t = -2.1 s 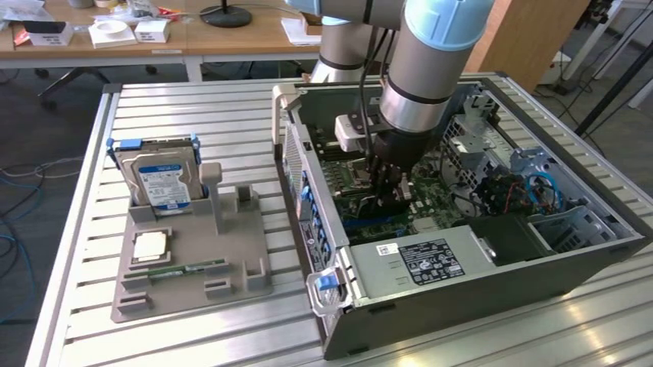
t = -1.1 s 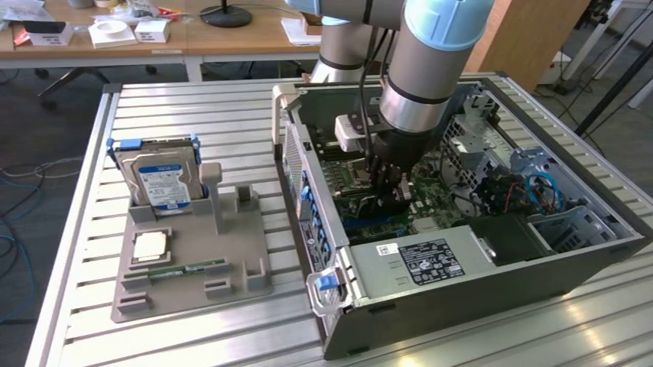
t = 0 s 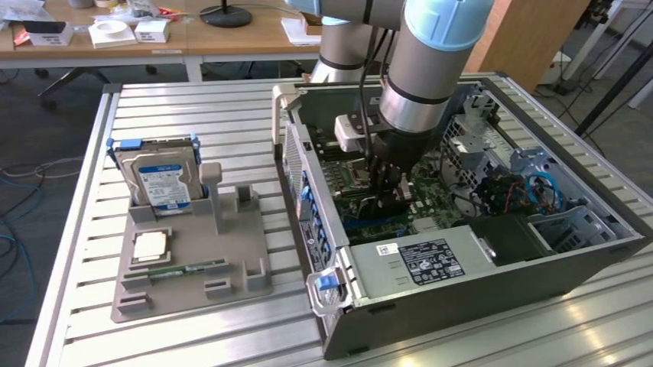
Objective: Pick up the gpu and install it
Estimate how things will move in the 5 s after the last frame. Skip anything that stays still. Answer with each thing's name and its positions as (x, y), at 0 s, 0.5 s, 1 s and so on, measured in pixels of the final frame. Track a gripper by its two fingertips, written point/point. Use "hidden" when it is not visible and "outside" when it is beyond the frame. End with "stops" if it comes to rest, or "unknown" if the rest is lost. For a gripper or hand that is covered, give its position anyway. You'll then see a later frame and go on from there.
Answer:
gripper: (372, 198)/(377, 209) (373, 196)/(378, 207) (374, 191)/(379, 203) (375, 187)/(381, 198) (377, 182)/(382, 194) (379, 176)/(385, 188) (381, 171)/(387, 182) (382, 166)/(388, 177) (385, 158)/(391, 170) (386, 154)/(393, 165) (387, 152)/(393, 164)

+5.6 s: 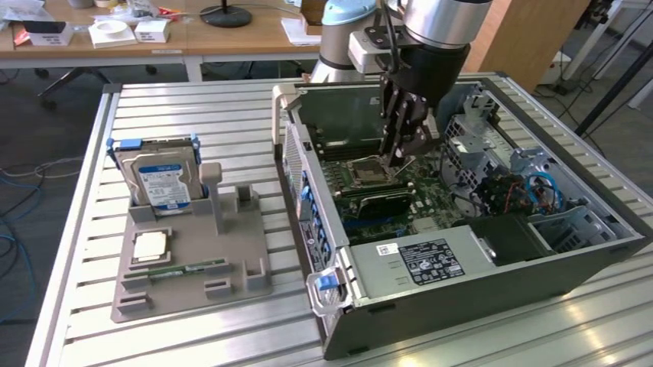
gripper: (387, 152)/(393, 164) (387, 152)/(393, 164) (389, 156)/(391, 160) (390, 158)/(390, 158) (390, 158)/(390, 158) (388, 162)/(389, 162) (387, 166)/(387, 166) (386, 170)/(386, 170) (385, 174)/(385, 174) stops

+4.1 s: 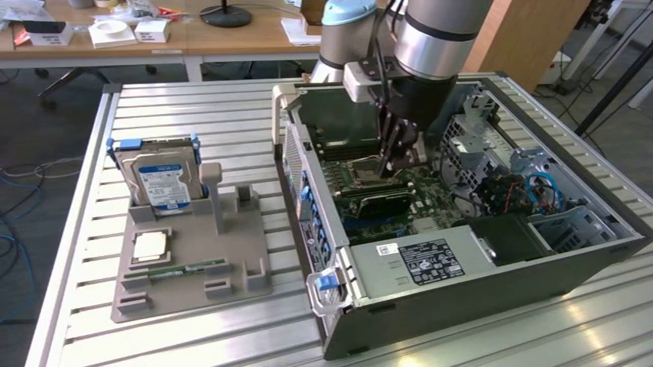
gripper: (384, 174)/(384, 174) (384, 175)/(384, 175) (383, 177)/(383, 177) (382, 180)/(382, 180) (381, 184)/(381, 184) (381, 185)/(381, 185) (379, 183)/(380, 183) (379, 183)/(379, 183) (378, 186)/(378, 186) stops

